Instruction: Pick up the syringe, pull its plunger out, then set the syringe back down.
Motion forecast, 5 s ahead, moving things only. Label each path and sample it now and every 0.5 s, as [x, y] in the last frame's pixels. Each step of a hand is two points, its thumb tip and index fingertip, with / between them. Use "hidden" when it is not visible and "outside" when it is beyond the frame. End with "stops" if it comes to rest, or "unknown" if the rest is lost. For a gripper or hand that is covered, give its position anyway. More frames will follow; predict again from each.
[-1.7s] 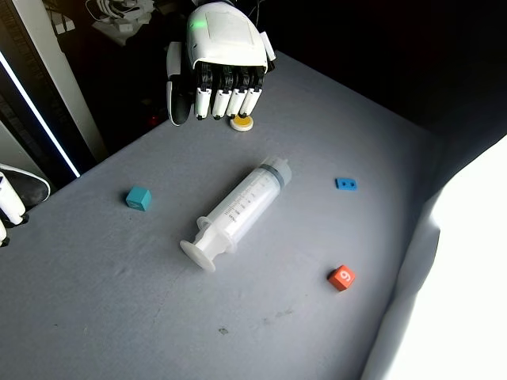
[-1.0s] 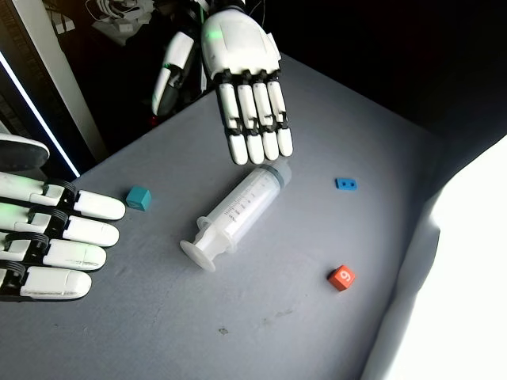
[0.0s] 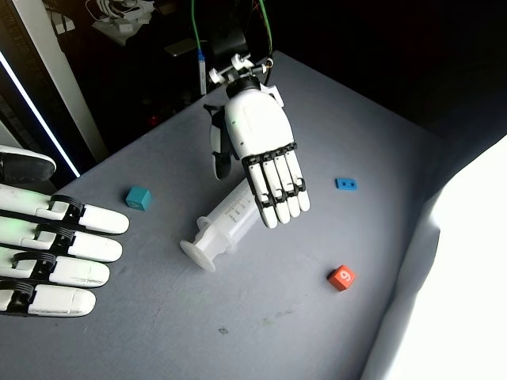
large clear plastic syringe: [238, 212] [237, 211] [236, 210] [234, 209] [229, 199] [224, 190] [217, 181] [219, 178] [222, 178] [213, 179] [202, 180]
left robot hand: [55, 167]/[129, 224] [61, 169]/[133, 227] [67, 172]/[137, 230] [73, 174]/[141, 234] [94, 173]/[164, 234] [115, 171]/[188, 235] [128, 212]/[207, 238] [150, 214]/[232, 226] [163, 208]/[243, 218] [162, 207]/[233, 221] [158, 206]/[219, 226]
right robot hand: [221, 178]/[272, 227] [220, 185]/[267, 227] [219, 191]/[262, 226] [218, 198]/[257, 226] [216, 185]/[255, 215] [214, 171]/[252, 205] [207, 160]/[248, 200] [208, 157]/[250, 199] [210, 157]/[253, 198] [204, 157]/[246, 200] [196, 157]/[237, 203]

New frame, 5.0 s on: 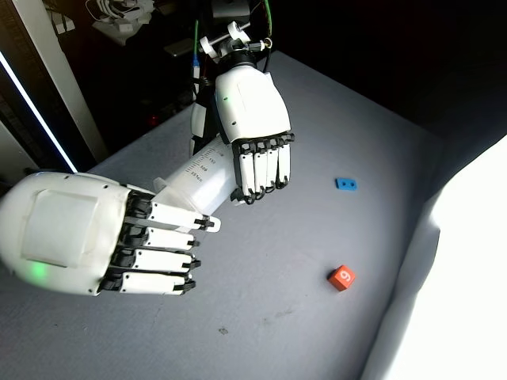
large clear plastic syringe: [202, 180] [183, 191] [164, 202] [149, 213] [149, 222] [163, 229] [177, 237] [206, 222] [223, 213] [208, 221] [204, 219]
left robot hand: [158, 206]/[219, 226] [120, 225]/[178, 249] [82, 244]/[137, 271] [50, 263]/[100, 294] [39, 273]/[86, 317] [46, 268]/[96, 342] [53, 263]/[105, 367] [54, 264]/[112, 353] [55, 264]/[117, 344] [59, 260]/[120, 344] [59, 260]/[120, 342]
right robot hand: [196, 157]/[237, 203] [192, 156]/[232, 204] [188, 154]/[228, 204] [188, 154]/[227, 204] [195, 155]/[236, 202] [205, 156]/[247, 200] [215, 157]/[259, 197] [228, 157]/[269, 188] [235, 161]/[272, 183] [222, 171]/[257, 192] [215, 173]/[250, 193]

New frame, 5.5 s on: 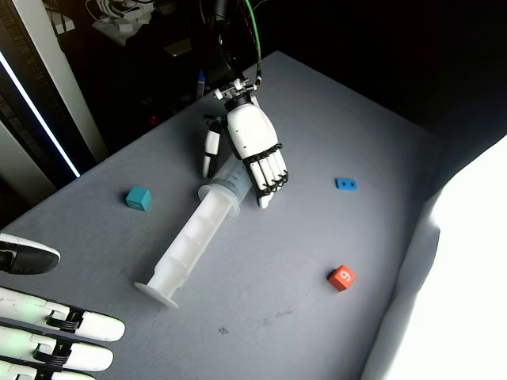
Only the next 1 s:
left robot hand: [60, 257]/[124, 330] [63, 255]/[127, 326] [64, 238]/[136, 280]
right robot hand: [207, 177]/[263, 207] [203, 177]/[261, 211] [200, 162]/[257, 210]

